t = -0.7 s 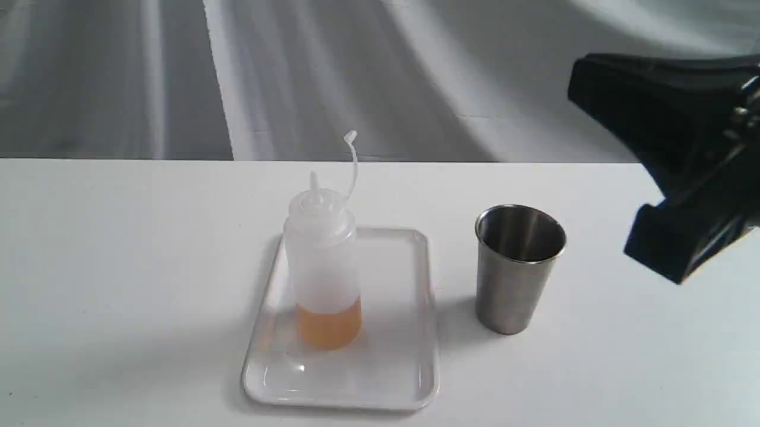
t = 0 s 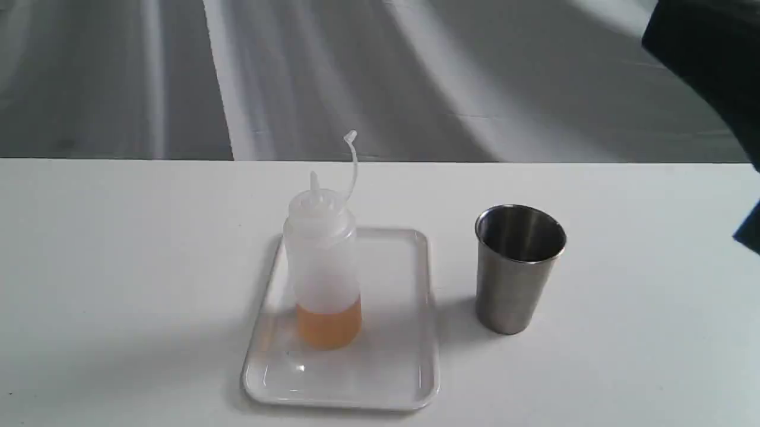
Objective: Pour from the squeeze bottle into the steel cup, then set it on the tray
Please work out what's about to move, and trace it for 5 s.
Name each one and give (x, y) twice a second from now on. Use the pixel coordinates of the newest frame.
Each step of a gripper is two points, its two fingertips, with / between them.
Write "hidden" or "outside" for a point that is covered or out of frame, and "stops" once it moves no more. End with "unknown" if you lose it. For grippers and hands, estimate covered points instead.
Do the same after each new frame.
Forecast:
robot's right gripper: (664, 11)/(664, 11) outside outside outside outside outside outside outside outside outside outside

